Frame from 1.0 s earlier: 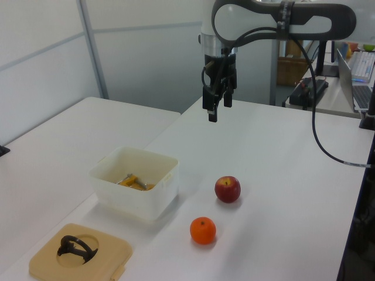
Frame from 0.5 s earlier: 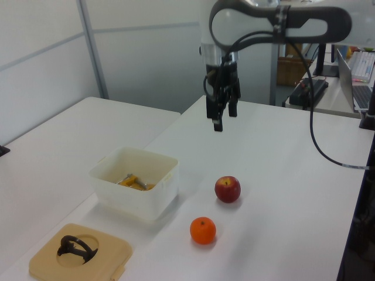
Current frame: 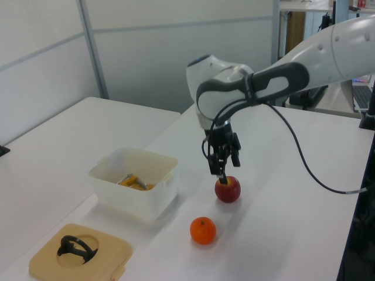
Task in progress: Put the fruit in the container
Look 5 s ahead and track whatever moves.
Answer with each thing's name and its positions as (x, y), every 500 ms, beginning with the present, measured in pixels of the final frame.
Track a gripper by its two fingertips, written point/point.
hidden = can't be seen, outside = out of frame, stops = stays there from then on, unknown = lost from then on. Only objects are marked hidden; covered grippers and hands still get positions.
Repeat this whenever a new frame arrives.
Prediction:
red apple: (227, 189) (227, 189) (225, 183) (190, 150) (149, 149) (153, 179) (154, 186) stops
orange: (203, 231) (203, 231) (203, 231) (203, 231) (203, 231) (203, 231) (203, 231) (203, 231) (191, 214) (161, 176) (150, 182)
gripper: (236, 167)/(224, 182) (236, 177)/(225, 194) (233, 175)/(223, 189) (200, 141)/(189, 156) (160, 142)/(146, 155) (173, 154)/(156, 170) (201, 190)/(190, 211) (213, 219)/(204, 242) (199, 207)/(190, 224) (171, 165)/(160, 180) (158, 164)/(142, 180)

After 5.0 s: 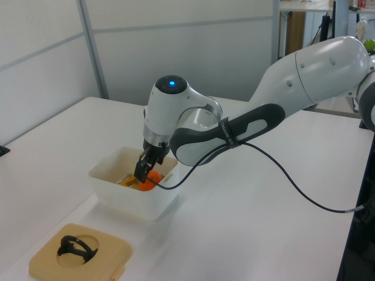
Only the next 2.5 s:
gripper: (158, 164)/(142, 180) (173, 157)/(154, 174) (204, 142)/(182, 158) (218, 123)/(199, 138) (218, 127)/(199, 142) (218, 127)/(199, 142)

